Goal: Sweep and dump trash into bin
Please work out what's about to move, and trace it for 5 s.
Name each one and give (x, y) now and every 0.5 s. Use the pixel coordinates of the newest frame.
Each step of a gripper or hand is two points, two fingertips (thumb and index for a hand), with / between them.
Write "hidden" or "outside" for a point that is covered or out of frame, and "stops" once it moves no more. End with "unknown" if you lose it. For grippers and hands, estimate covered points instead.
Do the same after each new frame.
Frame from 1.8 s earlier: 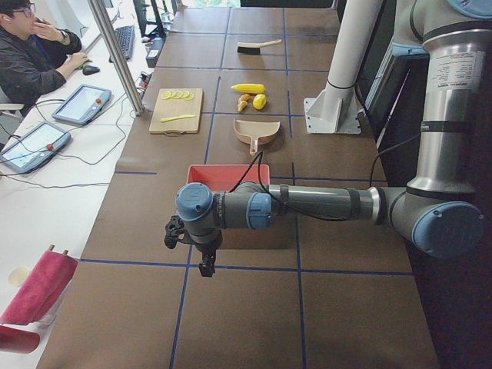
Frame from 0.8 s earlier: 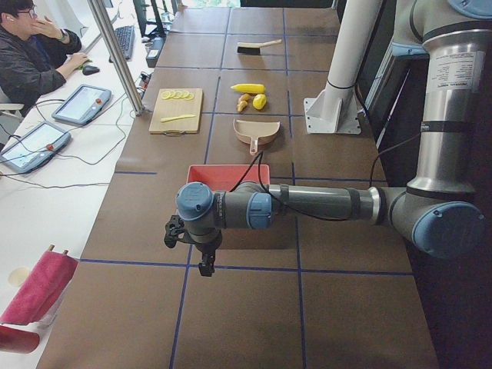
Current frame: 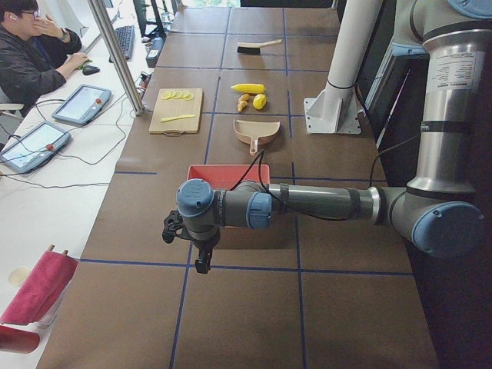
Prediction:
robot's left gripper: (208, 267)/(215, 240) (203, 266)/(212, 239) (197, 255)/(208, 229) (190, 213)/(206, 192) (199, 175)/(218, 161) (211, 159)/(231, 149) (227, 140)/(247, 132) (240, 129)/(260, 122) (242, 133)/(262, 130) (243, 137)/(263, 136) (242, 142)/(261, 142)
robot's right gripper: (249, 2)/outside (249, 2)/outside (249, 2)/outside (249, 3)/outside (250, 6)/(250, 0) (248, 6)/(248, 1) (246, 7)/(245, 2) (242, 11)/(244, 7) (248, 16)/(250, 11) (251, 19)/(254, 13) (253, 20)/(256, 14)

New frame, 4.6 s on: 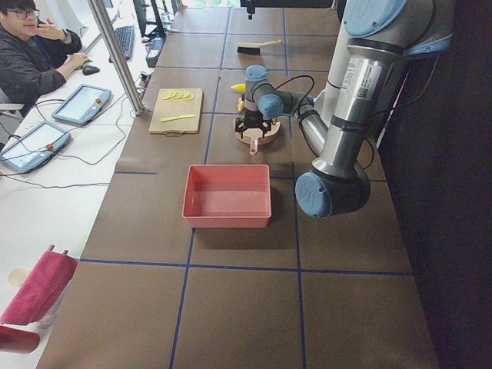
robot's left gripper: (243, 138)/(262, 137) (243, 143)/(263, 143) (248, 145)/(267, 145) (247, 147)/(266, 147) (246, 151)/(262, 151) (249, 154)/(256, 154) stops
robot's right gripper: (252, 19)/(255, 14) (253, 20)/(256, 14) (253, 20)/(256, 14) (253, 20)/(256, 14) (254, 21)/(257, 15) (257, 24)/(260, 18) (261, 24)/(263, 17) (263, 35)/(265, 28) (267, 46)/(269, 38) (269, 49)/(271, 41) (271, 50)/(272, 44)

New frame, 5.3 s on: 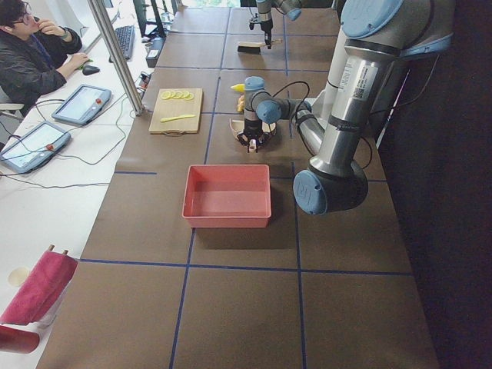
hand brush with black bristles: (254, 46) (252, 49) (250, 51) (250, 56) (252, 65) (255, 73) (256, 80) (256, 87) (256, 94) (256, 100) (256, 104)
yellow corn cob: (249, 88) (249, 88) (249, 88) (249, 88) (249, 88) (249, 88) (249, 90) (248, 95) (249, 103) (247, 109) (247, 112)
tan ginger root: (244, 101) (244, 101) (244, 101) (244, 101) (244, 101) (244, 101) (243, 103) (241, 105) (241, 111) (242, 115) (242, 119)
robot's right gripper: (271, 48)/(272, 46) (271, 48)/(271, 46) (268, 51)/(268, 49) (267, 57)/(267, 54) (272, 64)/(272, 62) (275, 71)/(274, 69) (277, 80)/(276, 77) (277, 89)/(277, 86) (278, 95)/(278, 91) (277, 100)/(276, 97) (279, 104)/(278, 101)

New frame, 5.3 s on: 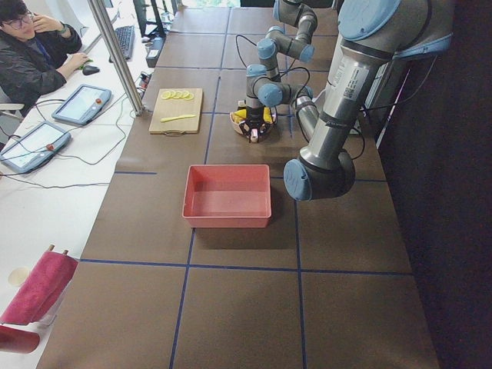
hand brush with black bristles: (256, 105) (255, 104) (254, 104) (252, 102) (250, 91) (247, 81) (245, 72) (243, 69) (242, 67) (241, 65) (240, 63)
hand on the right: (38, 16)/(33, 18) (38, 16)/(33, 18) (38, 16)/(33, 18) (38, 16)/(33, 18) (38, 14)/(31, 14) (37, 12)/(30, 11) (37, 10)/(28, 8) stops
robot's right gripper: (280, 106)/(279, 103) (281, 108)/(280, 105) (279, 106)/(278, 102) (277, 103)/(276, 99) (275, 95)/(274, 92) (271, 85)/(271, 82) (266, 74)/(265, 71) (263, 71)/(263, 69) stops

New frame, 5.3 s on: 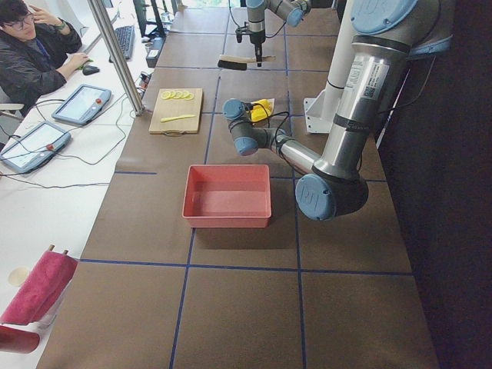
beige dustpan: (251, 116) (241, 102) (238, 101) (241, 108) (240, 118) (232, 131) (223, 151) (215, 170) (206, 191) (203, 196) (203, 197)
hand brush with black bristles: (239, 62) (237, 59) (237, 58) (237, 58) (237, 57) (237, 55) (236, 45) (236, 34) (235, 24) stops
yellow corn cob: (250, 108) (239, 94) (236, 93) (239, 100) (237, 109) (229, 120) (219, 139) (210, 159) (202, 173) (206, 178) (210, 181)
tan ginger root: hidden (224, 98) (226, 102) (230, 109) (230, 117) (222, 129) (212, 148) (202, 168) (196, 188) (198, 192) (200, 195)
yellow lemon-shaped toy: (259, 114) (252, 100) hidden hidden hidden hidden hidden hidden hidden hidden hidden
hand on the right: (37, 10)/(29, 6) (37, 11)/(30, 7) (37, 11)/(30, 8) (37, 12)/(31, 8) (38, 12)/(32, 9) (38, 13)/(32, 9) (40, 13)/(33, 13) (41, 12)/(35, 16) (64, 55)/(61, 66) (68, 65)/(62, 74) (67, 64)/(60, 72)
robot's left gripper: (249, 141)/(255, 140) (242, 130)/(248, 129) (248, 121)/(255, 118) (257, 131)/(265, 128) (251, 144)/(259, 142) (240, 157)/(249, 156) (227, 185)/(236, 184) (218, 212)/(228, 211) (212, 223)/(222, 223) stops
robot's right gripper: (261, 66)/(260, 63) (258, 63)/(258, 60) (258, 63)/(258, 60) (259, 63)/(259, 60) (259, 63)/(259, 61) (258, 61)/(258, 59) (256, 51)/(256, 49) (256, 34)/(256, 32) (256, 26)/(255, 23) stops

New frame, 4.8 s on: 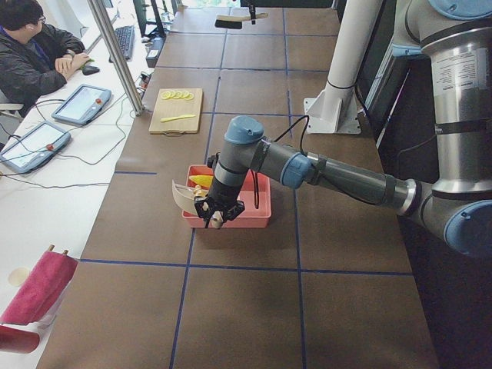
beige dustpan: (201, 198) (205, 196) (208, 194) (212, 192) (221, 167) (228, 144) (225, 132) (222, 120) (222, 113) (225, 113) (229, 112)
hand brush with black bristles: (235, 21) (236, 20) (236, 19) (237, 18) (242, 22) (247, 27) (249, 34) (250, 41) (252, 46) stops
tan ginger root: (200, 193) (200, 197) (200, 202) (201, 206) stops
robot's left gripper: (207, 227)/(217, 227) (214, 216)/(225, 217) (216, 212)/(227, 214) (215, 206)/(226, 208) (223, 188)/(233, 189) (231, 167)/(241, 166) (227, 147)/(237, 145) (227, 139)/(236, 138) (227, 137)/(236, 135) (228, 136)/(237, 135) (234, 135)/(243, 134)
robot's right gripper: (255, 24)/(255, 21) (255, 23)/(255, 21) (255, 23)/(255, 20) (258, 20)/(257, 17) (263, 23)/(263, 21) (265, 28)/(265, 26) (265, 37)/(266, 35) (264, 48)/(265, 46) (268, 47)/(269, 45) stops

